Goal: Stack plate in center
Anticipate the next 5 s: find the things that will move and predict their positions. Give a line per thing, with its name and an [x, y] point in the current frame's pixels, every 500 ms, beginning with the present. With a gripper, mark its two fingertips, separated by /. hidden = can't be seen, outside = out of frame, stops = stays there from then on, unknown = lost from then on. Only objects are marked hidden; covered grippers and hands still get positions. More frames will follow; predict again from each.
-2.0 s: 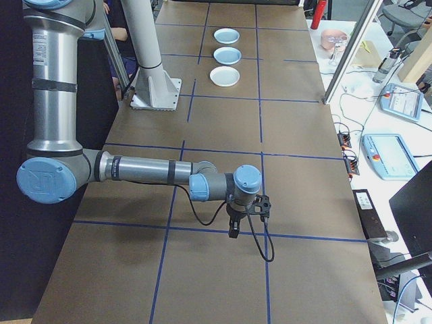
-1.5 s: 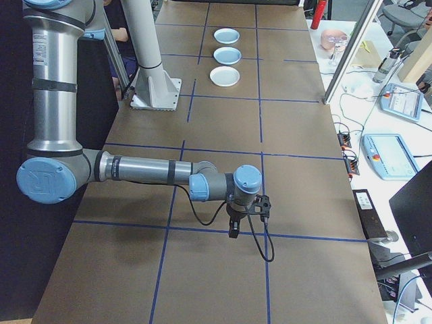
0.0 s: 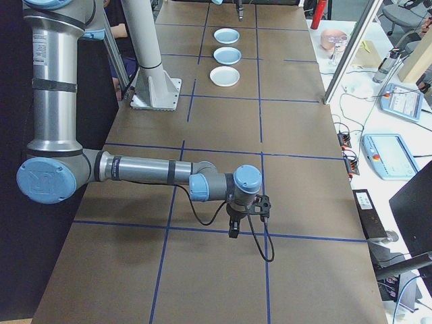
light blue plate: [227, 36] [227, 36] [227, 36] [227, 36] [227, 36] [226, 35] [226, 34] [224, 25] [226, 30] [229, 39] [232, 47]
left gripper: [241, 20]/[241, 18] [237, 26]/[237, 22] [232, 31]/[232, 27] [230, 33]/[230, 29] [229, 33]/[229, 30] [227, 32]/[227, 29] [225, 29]/[225, 27] [224, 19]/[224, 18] [225, 24]/[225, 22] [226, 33]/[226, 31] [228, 41]/[228, 40]

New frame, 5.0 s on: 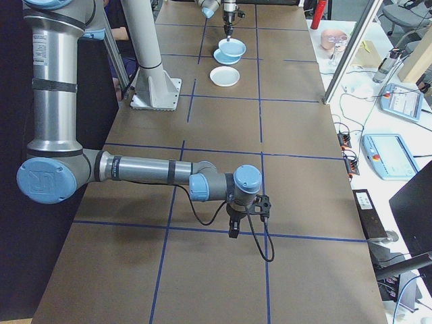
left gripper: [228, 41]/[228, 40] [226, 41]/[225, 39] [224, 42]/[223, 39] [226, 48]/[224, 45] [229, 55]/[225, 52] [231, 62]/[227, 59] [229, 66]/[227, 62] [228, 70]/[226, 66] [227, 71]/[226, 68] [225, 71]/[224, 69] [223, 67]/[222, 66]

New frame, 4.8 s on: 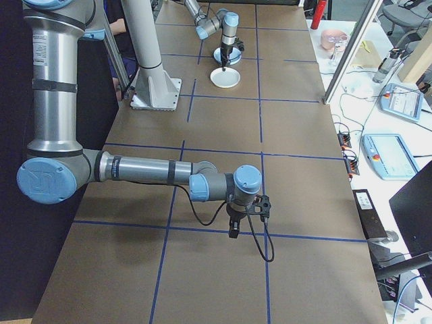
white plate: [225, 78] [223, 69] [221, 60] [226, 52] [229, 47] [229, 49] [228, 51] stops
left gripper: [224, 71]/[223, 70] [221, 60]/[220, 59] [219, 50]/[218, 49] [223, 43]/[223, 42] [227, 38]/[227, 37] [227, 38]/[227, 37] outside outside outside outside outside

